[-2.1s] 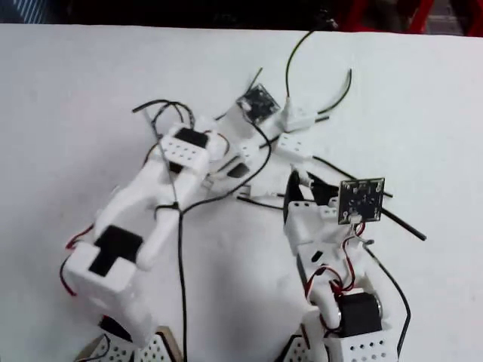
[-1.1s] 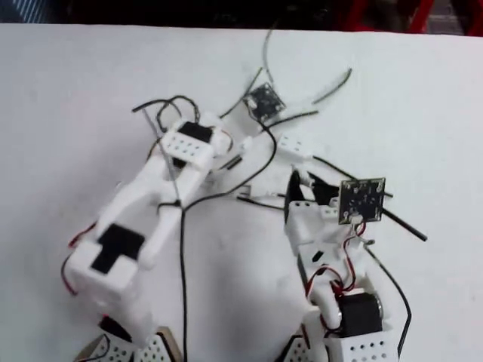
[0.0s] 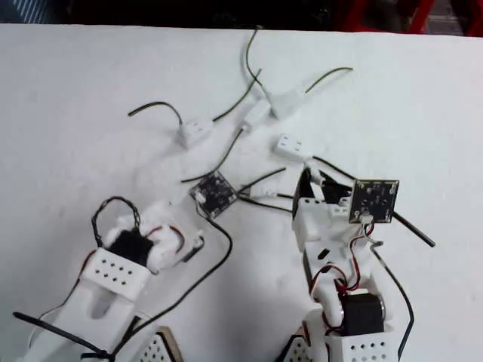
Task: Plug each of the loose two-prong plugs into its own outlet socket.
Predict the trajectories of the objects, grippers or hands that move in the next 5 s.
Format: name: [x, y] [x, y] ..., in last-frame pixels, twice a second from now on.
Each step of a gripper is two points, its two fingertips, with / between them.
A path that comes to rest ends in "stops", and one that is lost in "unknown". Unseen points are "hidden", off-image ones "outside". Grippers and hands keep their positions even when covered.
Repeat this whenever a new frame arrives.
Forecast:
white outlet socket with black wire: [209, 211] [190, 235] [190, 236] [190, 236] [190, 236] [190, 236] [194, 234] [210, 221] [250, 175] [290, 129] [337, 112]
white two-prong plug with black wire: [315, 176] [283, 190] [235, 215] [220, 214] [204, 214] [191, 213] [193, 213] [202, 206] [241, 166] [280, 127] [312, 109]
left gripper: [192, 208]/[204, 234] [154, 216]/[191, 236] [125, 221]/[165, 231] [110, 221]/[152, 227] [96, 222]/[138, 224] [85, 222]/[127, 221] stops
right gripper: [306, 167]/[320, 170] [273, 184]/[287, 184] [225, 219]/[238, 212] [211, 219]/[223, 211] [197, 219]/[209, 210] [186, 219]/[198, 209] [187, 219]/[199, 208] [195, 211]/[208, 201] [231, 170]/[245, 163] [266, 129]/[283, 125] [315, 110]/[332, 109]

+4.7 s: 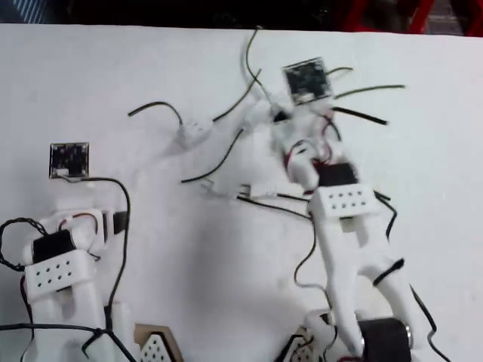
white outlet socket with black wire: [306, 111] [352, 113] [342, 118] [334, 115] stops
white two-prong plug with black wire: [296, 111] hidden [329, 95] [326, 97] [325, 97] [325, 97] [325, 97] [325, 97] [325, 97] [325, 97] hidden
white outlet socket with black wire: [293, 148] [293, 148] [293, 148] [290, 148] [286, 148] [276, 152] [243, 205] [231, 204] stops
right gripper: [281, 113]/[298, 109] [333, 111]/[350, 110] [319, 125]/[347, 114] [280, 139]/[308, 127] [272, 149]/[294, 136] [265, 160]/[283, 143] [232, 210]/[249, 195] [226, 201]/[245, 187] [231, 158]/[255, 152] [237, 119]/[265, 120] [242, 111]/[267, 111]

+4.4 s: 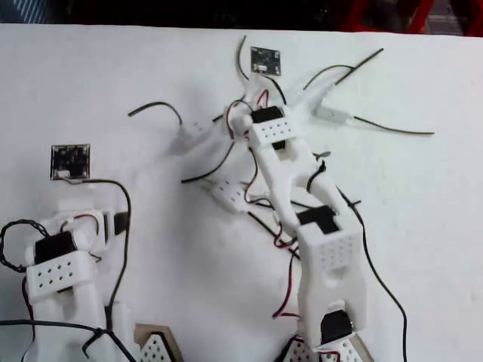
white outlet socket with black wire: hidden hidden hidden [261, 94] [257, 128] [254, 161] [226, 208] [207, 222] [204, 225] stops
right gripper: [236, 121]/[264, 122] [241, 112]/[267, 113] [246, 104]/[269, 103] [251, 96]/[272, 94] [247, 131]/[267, 124] [243, 167]/[262, 154] [219, 217]/[229, 199] [210, 232]/[211, 205] [216, 216]/[235, 181] [239, 198]/[266, 186] [241, 193]/[268, 189]

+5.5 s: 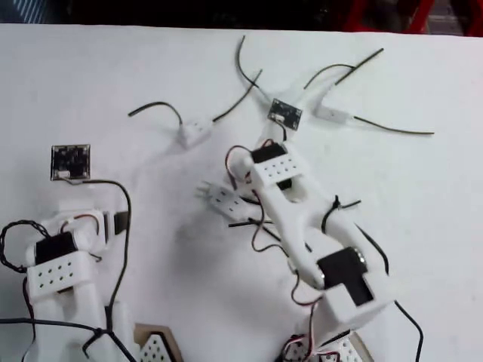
white two-prong plug with black wire: [257, 190] [259, 190] [278, 185] [298, 179] [308, 178] [311, 177] [317, 175] [302, 201] [297, 215] [293, 229] [292, 229]
right gripper: [240, 183]/[266, 192] [249, 183]/[266, 195] [269, 177]/[286, 189] [289, 172]/[306, 183] [298, 171]/[316, 181] [301, 174]/[319, 180] [308, 176]/[326, 176] [292, 204]/[309, 195] [288, 218]/[305, 210] [285, 232]/[301, 224] [284, 232]/[300, 224]

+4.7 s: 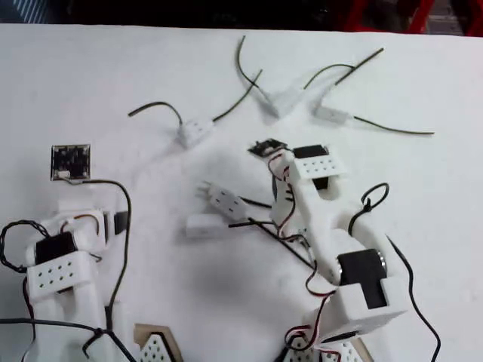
white two-prong plug with black wire: [293, 228] [291, 230] [291, 230] [294, 226] [275, 220] [229, 214] [223, 220] [224, 224] [233, 221] [267, 194] [281, 184]
left gripper: [85, 222]/[128, 222] [85, 222]/[128, 222] [85, 222]/[128, 222] [87, 222]/[129, 222] [87, 222]/[129, 222] [95, 207]/[140, 207] [130, 184]/[181, 192] [163, 181]/[218, 198] [152, 189]/[201, 205] [152, 202]/[192, 218] [168, 199]/[196, 222]
right gripper: [285, 231]/[301, 223] [283, 232]/[300, 225] [283, 232]/[300, 225] [286, 229]/[302, 221] [267, 224]/[282, 215] [220, 216]/[235, 209] [212, 216]/[228, 210] [212, 219]/[227, 213] [219, 212]/[235, 211] [256, 183]/[272, 187] [272, 174]/[286, 179]

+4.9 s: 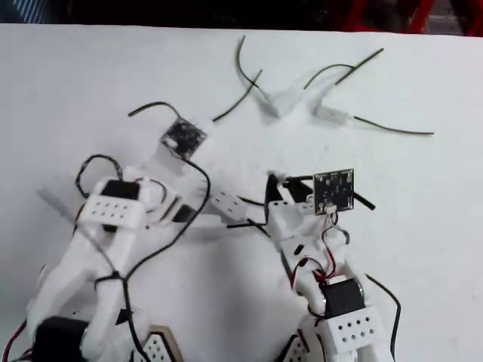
white outlet socket with black wire: [205, 225] [202, 237] [201, 247] [201, 246] [204, 241] [206, 235] [216, 205] [205, 220] [201, 233] [200, 241] [198, 243]
white two-prong plug with black wire: [281, 184] [281, 184] [283, 184] [292, 181] [297, 180] [301, 178] [302, 178] [302, 178] [302, 178] [297, 180] [278, 189]
left gripper: [165, 195]/[194, 216] [183, 215]/[203, 242] [197, 230]/[207, 265] [195, 231]/[197, 269] [201, 227]/[203, 258] [206, 223]/[209, 247] [210, 198]/[221, 220] [201, 211]/[214, 232] [195, 221]/[212, 245] [185, 220]/[208, 248] [159, 198]/[192, 222]
right gripper: [272, 174]/[286, 179] [272, 174]/[286, 179] [274, 174]/[288, 178] [282, 171]/[297, 176] [287, 169]/[301, 175] [292, 167]/[306, 174] [293, 167]/[306, 173] [293, 167]/[306, 173] [293, 167]/[306, 173] [288, 169]/[302, 176] [269, 179]/[283, 184]

